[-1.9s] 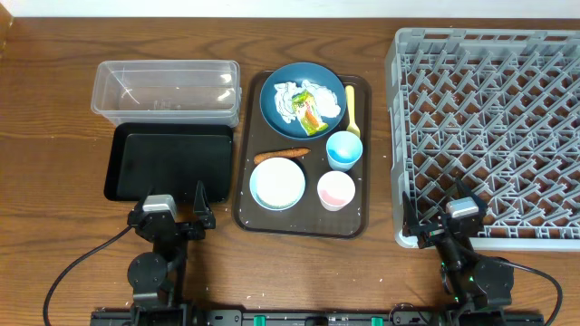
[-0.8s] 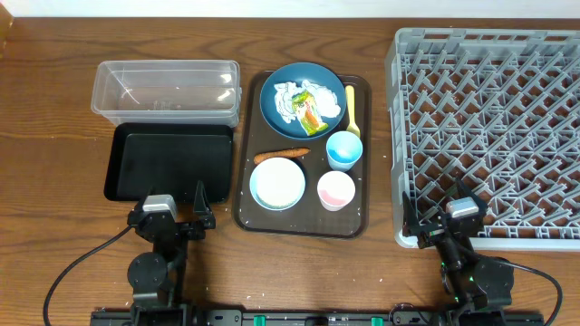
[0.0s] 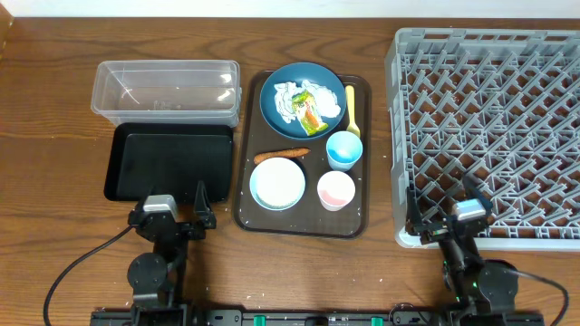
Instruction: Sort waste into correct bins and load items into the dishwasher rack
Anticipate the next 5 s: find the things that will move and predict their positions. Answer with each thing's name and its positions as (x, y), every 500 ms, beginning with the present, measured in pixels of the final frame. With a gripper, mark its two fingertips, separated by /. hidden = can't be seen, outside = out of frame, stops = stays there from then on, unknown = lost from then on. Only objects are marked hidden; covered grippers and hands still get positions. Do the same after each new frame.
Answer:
crumpled white napkin: (306, 100) (306, 100) (306, 100) (306, 100) (306, 100) (308, 101) (310, 103) (310, 91) (274, 88) (237, 85) (201, 82)
yellow-green snack wrapper: (308, 113) (308, 113) (308, 113) (308, 113) (308, 113) (302, 116) (295, 119) (291, 105) (256, 102) (222, 100) (188, 97)
robot's left gripper: (156, 185)/(202, 182) (139, 160)/(191, 159) (174, 59)/(227, 68) (270, 42)/(311, 57) (284, 67)/(323, 74) (278, 98)/(314, 100) (293, 104)/(300, 105) (293, 81)/(295, 81) (182, 38)/(184, 38) (177, 76)/(178, 76) (173, 84)/(188, 80)
robot's right gripper: (410, 187)/(462, 175) (438, 169)/(502, 163) (445, 126)/(513, 113) (428, 114)/(487, 100) (413, 125)/(467, 107) (412, 129)/(464, 110) (410, 128)/(462, 111) stops

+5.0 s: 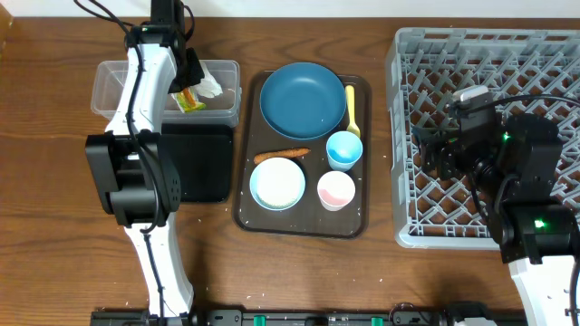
crumpled white napkin: (201, 82) (200, 89) (196, 91) stops
light blue cup: (343, 150) (343, 150) (343, 150) (343, 150) (343, 150) (343, 150) (343, 150) (342, 147) (333, 129) (325, 100) (321, 72)
robot's left gripper: (173, 84)/(188, 80) (164, 88)/(197, 77) (148, 62)/(189, 49) (215, 96)/(257, 100) (271, 102)/(311, 116) (312, 132)/(344, 147) (320, 142)/(342, 150) (327, 145)/(339, 149) (325, 145)/(326, 146) (295, 86)/(295, 86) (303, 77)/(303, 77)
robot's right gripper: (413, 129)/(458, 114) (413, 129)/(459, 114) (411, 130)/(460, 114) (409, 132)/(461, 114) (409, 132)/(460, 115) (409, 132)/(460, 115) (409, 132)/(460, 115) (409, 133)/(460, 116) (409, 132)/(460, 116) (404, 92)/(449, 81) (390, 25)/(406, 10)

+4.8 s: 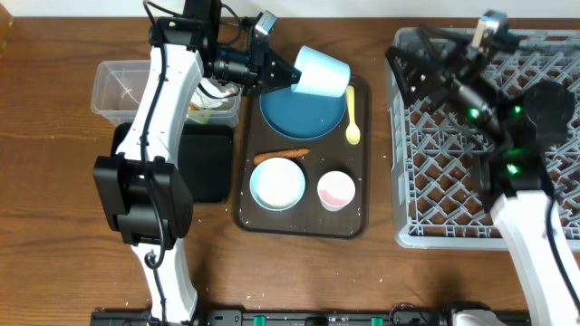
light blue cup: (321, 72) (320, 72) (319, 72) (319, 71) (329, 65) (389, 53) (440, 55) (472, 82) (496, 125) (497, 174) (490, 183)
robot's left gripper: (302, 78)/(303, 78) (303, 77)/(304, 76) (302, 78)/(302, 78) (302, 78)/(302, 77) (301, 79)/(304, 76) (297, 82)/(302, 78) (272, 90)/(282, 88) (256, 92)/(268, 90) stops
robot's right gripper: (385, 50)/(410, 27) (366, 36)/(373, 31) (326, 70)/(331, 65) (311, 83)/(315, 74) (316, 81)/(318, 71) (395, 57)/(396, 53) (443, 50)/(447, 55) (464, 83)/(477, 95) (489, 138)/(513, 153) (493, 170)/(520, 186) (483, 176)/(509, 191)

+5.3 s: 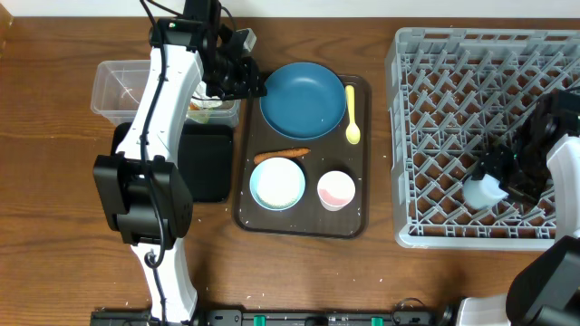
pink cup: (335, 190) (335, 190) (335, 190) (335, 190) (334, 172) (332, 139) (330, 105) (335, 82) (336, 76) (334, 73) (363, 70)
robot's left gripper: (253, 94)/(265, 92) (264, 109)/(278, 108) (304, 158)/(321, 167) (308, 173)/(327, 180) (318, 180)/(337, 188) (316, 190)/(317, 190) (313, 125)/(314, 125) (321, 86)/(321, 86) stops
robot's right gripper: (476, 176)/(510, 195) (479, 151)/(514, 172) (482, 144)/(517, 165) (481, 144)/(516, 165) (481, 145)/(516, 165) (481, 145)/(516, 165) (438, 103)/(465, 116) (349, 87)/(363, 67) (327, 95)/(333, 75) (330, 86)/(333, 73) (353, 74)/(358, 62)

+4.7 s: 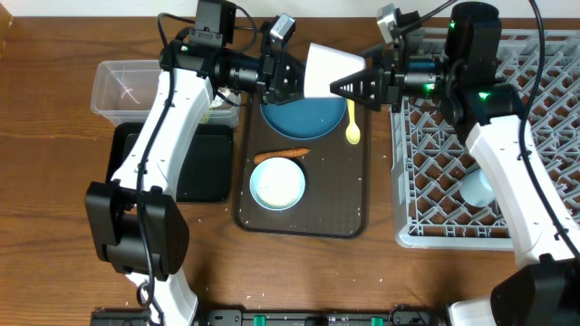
pink cup: (333, 72) (389, 69) (415, 101) (433, 142) (442, 171) (440, 177) (438, 177) (436, 177) (432, 177) stops
robot's left gripper: (322, 88)/(323, 83) (315, 89)/(321, 84) (256, 106)/(272, 104) (247, 119)/(265, 118) stops
robot's right gripper: (332, 85)/(335, 71) (389, 70)/(400, 67) (447, 132)/(470, 138) (444, 158)/(469, 161) (433, 172)/(458, 173) (431, 168)/(456, 170) (425, 173)/(449, 175) (415, 175)/(453, 179) (421, 152)/(452, 155) (431, 154)/(460, 158) (427, 167)/(456, 169)

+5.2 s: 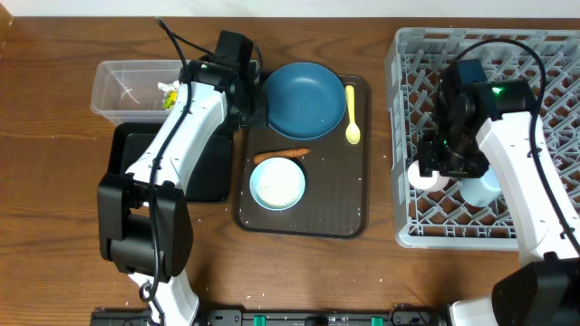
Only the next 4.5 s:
robot's left gripper: (246, 120)/(265, 118) (246, 120)/(265, 118) (246, 120)/(265, 118) (246, 120)/(265, 118) (246, 120)/(265, 119) (245, 119)/(264, 119) (245, 119)/(264, 118) (245, 135)/(269, 134) (266, 154)/(292, 158) (292, 172)/(317, 179)
robot's right gripper: (423, 173)/(453, 174) (434, 172)/(466, 172) (444, 168)/(475, 171) (424, 162)/(459, 162) (428, 168)/(463, 168) (441, 176)/(476, 178) (445, 169)/(480, 175) (415, 100)/(454, 103) (385, 101)/(423, 102) (434, 96)/(476, 106)

